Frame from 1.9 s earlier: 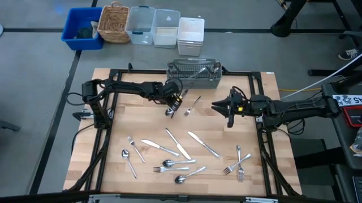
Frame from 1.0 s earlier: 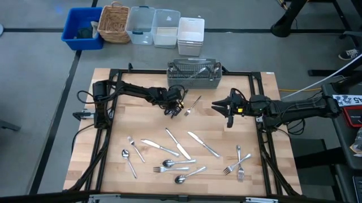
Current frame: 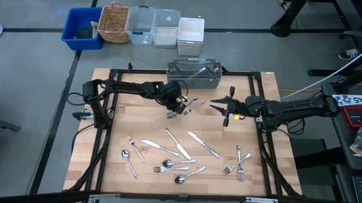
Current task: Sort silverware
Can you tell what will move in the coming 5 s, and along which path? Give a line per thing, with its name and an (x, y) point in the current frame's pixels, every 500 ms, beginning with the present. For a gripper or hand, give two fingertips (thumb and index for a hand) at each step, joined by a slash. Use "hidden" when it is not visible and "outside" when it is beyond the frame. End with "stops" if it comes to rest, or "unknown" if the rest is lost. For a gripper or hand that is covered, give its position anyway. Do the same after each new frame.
metal spoon: (183, 109) (190, 111) (192, 112) (191, 117) (191, 118) (193, 120) (192, 118) (191, 112) (191, 107) (192, 107) (197, 87)
robot's left gripper: (182, 111)/(182, 111) (192, 110)/(192, 110) (193, 112)/(193, 112) (193, 116)/(193, 116) (194, 117)/(194, 117) (196, 118)/(196, 118) (196, 117)/(196, 117) (197, 108)/(197, 108) (196, 105)/(196, 105) (196, 103)/(197, 104) (192, 82)/(192, 82)
robot's right gripper: (210, 106)/(211, 102) (202, 108)/(203, 103) (196, 113)/(196, 107) (197, 114)/(196, 109) (197, 116)/(196, 112) (197, 116)/(196, 113) (197, 115)/(197, 115) (198, 109)/(198, 109) (198, 104)/(198, 104) (199, 105)/(199, 105) (202, 90)/(202, 90)

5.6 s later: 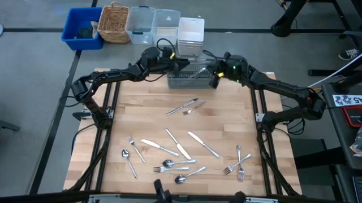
metal spoon: (204, 63) (203, 62) (202, 61) (204, 61) (207, 61) (210, 60) (213, 63) (213, 69) stops
robot's left gripper: (187, 59)/(189, 61) (184, 48)/(187, 49) (186, 48)/(188, 49) (191, 54)/(194, 55) (191, 54)/(194, 56) (189, 52)/(192, 54) (188, 54)/(191, 55) (188, 54)/(191, 55) (189, 55)/(192, 57) (190, 59)/(193, 61) (191, 61)/(193, 62)
robot's right gripper: (207, 66)/(207, 66) (203, 62)/(203, 62) (198, 64)/(199, 64) (198, 65)/(198, 65) (199, 63)/(199, 63) (211, 61)/(211, 61) (212, 66)/(212, 66) (213, 72)/(214, 71) (213, 73)/(215, 71) stops

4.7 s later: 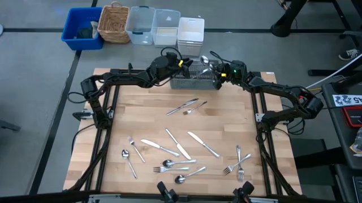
metal spoon: (211, 69) (212, 70) (216, 74) (219, 77) (219, 77) (219, 77) (220, 79) (223, 88) stops
robot's right gripper: (215, 72)/(217, 70) (216, 75)/(218, 73) (216, 72)/(218, 70) (214, 70)/(216, 67) (211, 72)/(213, 69) (211, 73)/(213, 70) (212, 72)/(213, 69) (213, 71)/(215, 68) (225, 79)/(227, 77) (229, 94)/(231, 92) (229, 97)/(231, 95)

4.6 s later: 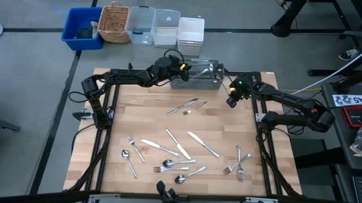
metal spoon: (223, 86) (223, 86) (223, 86) (220, 82) (216, 78) (214, 75) stops
robot's left gripper: (188, 64)/(191, 66) (188, 64)/(191, 66) (189, 65)/(191, 67) (189, 66)/(192, 68) (193, 65)/(195, 68) (200, 68)/(202, 72) (206, 64)/(207, 68) (207, 64)/(207, 68) (206, 63)/(206, 68) (207, 67)/(207, 72) (206, 69)/(206, 73)
robot's right gripper: (229, 95)/(231, 93) (229, 97)/(230, 95) (228, 98)/(228, 97) (223, 92)/(223, 92) (221, 89)/(221, 89) (220, 90)/(221, 90) (219, 89)/(220, 88) stops

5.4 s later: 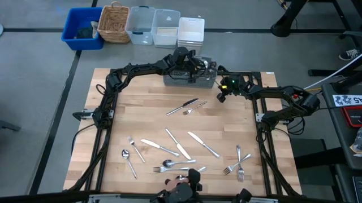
metal spoon: (212, 75) (212, 75) (213, 77) (215, 76) (210, 80) (210, 80) (207, 80) stops
gray cutlery basket: (189, 72) (189, 72) (191, 74) (193, 75) (187, 78) (187, 78) (183, 80) (181, 81) (182, 82) stops
human hand on the left: (179, 189)/(188, 180) (178, 189)/(188, 180) (181, 191)/(191, 183) (183, 195)/(196, 184) (179, 193)/(191, 182) (179, 192)/(192, 183) (176, 193)/(189, 183) stops
robot's right gripper: (217, 87)/(218, 87) (218, 87)/(218, 86) (218, 88)/(220, 86) (220, 93)/(223, 91) (221, 94)/(224, 92) (221, 95)/(224, 92) (219, 94)/(222, 92) (213, 77)/(216, 75) (211, 73)/(214, 73) (211, 74)/(214, 74) (208, 78)/(211, 78)

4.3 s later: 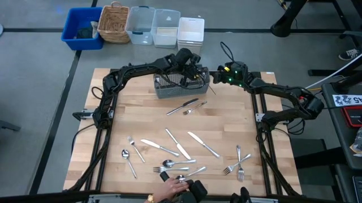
metal spoon: (206, 83) (207, 82) (207, 81) (207, 81) (207, 75) (207, 78) (201, 74) (195, 71) (193, 75) (197, 77) (198, 79)
human hand on the left: (176, 195)/(189, 186) (176, 194)/(189, 185) (177, 193)/(189, 184) (178, 192)/(189, 183) (179, 191)/(192, 182) (175, 191)/(188, 180) (169, 191)/(182, 180) (164, 191)/(176, 179) (170, 196)/(183, 187) (178, 200)/(190, 193) outside
robot's left gripper: (201, 74)/(201, 74) (201, 74)/(201, 74) (201, 74)/(201, 74) (202, 70)/(202, 70) (203, 64)/(203, 64) (201, 66)/(201, 66) (197, 64)/(197, 64) (191, 57)/(191, 57) (195, 62)/(195, 62) (202, 74)/(201, 74) (204, 67)/(202, 70)

